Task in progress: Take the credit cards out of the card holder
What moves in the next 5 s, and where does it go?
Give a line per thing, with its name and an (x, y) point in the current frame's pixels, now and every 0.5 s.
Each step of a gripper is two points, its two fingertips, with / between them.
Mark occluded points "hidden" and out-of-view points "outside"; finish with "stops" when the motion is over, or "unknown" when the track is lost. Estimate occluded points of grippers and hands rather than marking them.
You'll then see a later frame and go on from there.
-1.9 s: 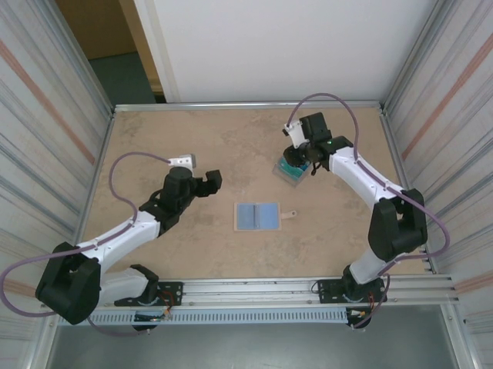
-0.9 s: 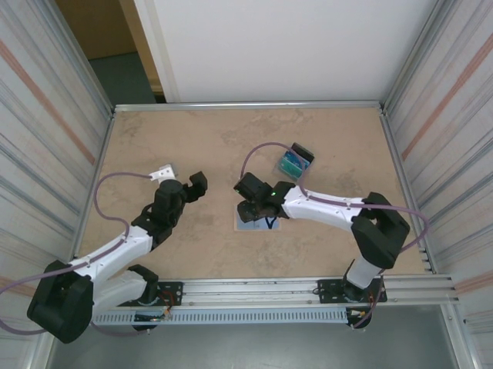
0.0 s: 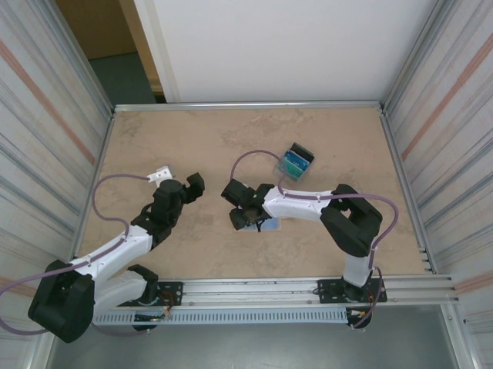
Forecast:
robot's left gripper: (172, 184)/(196, 174) (172, 185)/(196, 175) (173, 185)/(197, 175) (173, 186)/(197, 176) (175, 183)/(199, 174) (178, 181)/(203, 173) (187, 177)/(213, 173) (195, 179)/(222, 179) (206, 181)/(232, 186) (212, 193)/(238, 201) (214, 200)/(239, 209)
robot's right gripper: (239, 219)/(253, 213) (238, 222)/(253, 215) (239, 222)/(253, 216) (242, 219)/(252, 216) (248, 215)/(255, 213) (258, 215)/(263, 214) (261, 214)/(264, 213) (269, 215)/(270, 215) (275, 214)/(278, 214) (281, 209)/(284, 209) (264, 206)/(266, 206)

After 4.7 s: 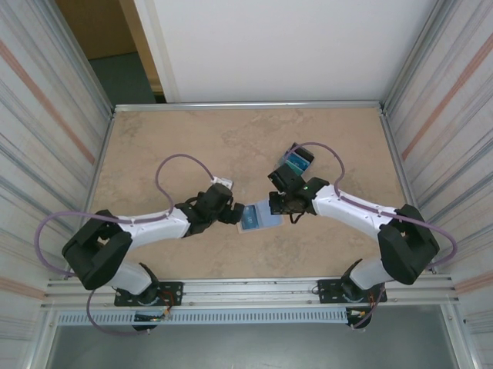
robot's right gripper: (276, 204)/(279, 204) (261, 210)/(264, 210) (255, 212)/(258, 213) (257, 211)/(259, 212) (257, 211)/(259, 212) (255, 211)/(257, 212) (257, 210)/(257, 210) (261, 211)/(261, 211) (265, 211)/(265, 211) (266, 210)/(267, 210) (266, 204)/(268, 205)

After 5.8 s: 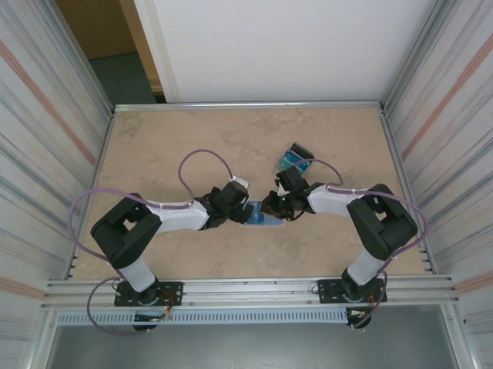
blue credit card: (256, 213) (256, 213) (255, 213) (254, 212) (253, 212) (256, 211) (260, 211) (266, 211) (274, 208) (285, 197) (296, 172)
robot's left gripper: (224, 193)/(247, 205) (224, 194)/(247, 206) (224, 194)/(247, 206) (223, 194)/(246, 206) (222, 194)/(245, 205) (222, 194)/(246, 205) (222, 194)/(246, 205) (222, 194)/(246, 205) (220, 192)/(244, 203) (213, 181)/(239, 188) (196, 176)/(223, 177)
robot's right gripper: (263, 209)/(267, 211) (261, 209)/(265, 211) (260, 210)/(262, 211) (258, 209)/(260, 210) (257, 208)/(258, 208) (262, 207)/(262, 208) (268, 207)/(268, 207) (272, 208)/(272, 208) (278, 206)/(278, 206) (288, 193)/(288, 193) (305, 169)/(305, 169)

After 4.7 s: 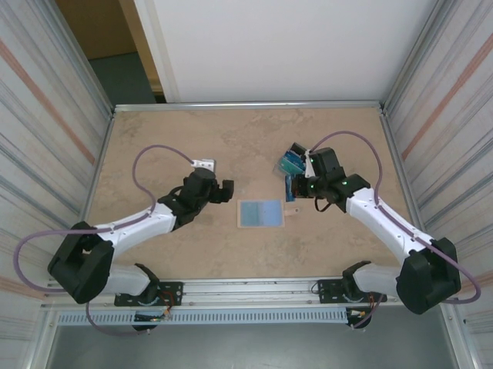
blue credit card: (290, 188) (299, 162) (298, 150) (297, 154) (297, 156) stops
robot's left gripper: (202, 178)/(229, 181) (193, 177)/(220, 177) (194, 178)/(221, 179) (194, 178)/(220, 179) (194, 178)/(221, 179) (194, 178)/(221, 179) (193, 177)/(220, 179) (193, 177)/(220, 178) (186, 176)/(213, 173) (177, 181)/(202, 174) (175, 183)/(200, 176)
robot's right gripper: (295, 184)/(295, 184) (307, 160)/(308, 159) (304, 148)/(305, 148) (301, 151)/(301, 150) (302, 154)/(302, 154) (302, 154)/(302, 154) (300, 156)/(301, 155) (298, 155)/(302, 152) (287, 164)/(297, 161) (255, 204)/(268, 200) (243, 214)/(254, 210)

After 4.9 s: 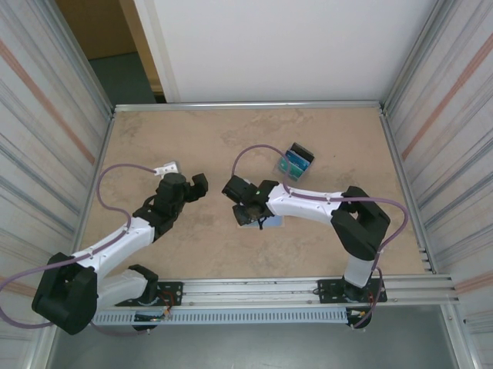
robot's left gripper: (175, 183)/(200, 176) (175, 183)/(200, 176) (176, 185)/(201, 177) (176, 186)/(201, 179) (182, 183)/(207, 177) (202, 180)/(228, 182) (216, 191)/(241, 199) (214, 197)/(239, 207) stops
robot's right gripper: (243, 214)/(254, 209) (244, 217)/(253, 213) (243, 218)/(253, 215) (248, 216)/(253, 215) (252, 216)/(257, 214) (266, 212)/(273, 211) (274, 210)/(281, 210) (285, 203)/(292, 203) (265, 204)/(270, 205) (261, 207)/(264, 209) (259, 210)/(262, 211)

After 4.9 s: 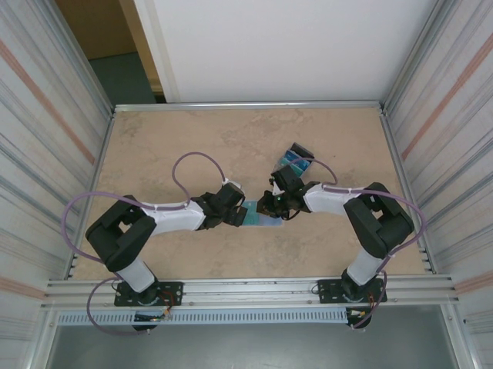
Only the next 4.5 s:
teal credit card: (250, 214) (250, 214) (250, 214) (249, 213) (249, 213) (254, 214) (262, 213) stops
robot's left gripper: (217, 200)/(241, 210) (216, 200)/(241, 210) (216, 200)/(240, 210) (216, 200)/(240, 210) (215, 200)/(239, 210) (216, 200)/(240, 210) (216, 200)/(240, 210) (222, 193)/(246, 205) (235, 196)/(256, 212) (236, 197)/(257, 212)
robot's right gripper: (259, 209)/(262, 210) (259, 211)/(261, 212) (257, 210)/(259, 211) (256, 211)/(258, 212) (257, 211)/(257, 211) (262, 211)/(263, 211) (273, 210)/(273, 210) (275, 210)/(275, 210) (276, 209)/(276, 209) (271, 206)/(272, 207)

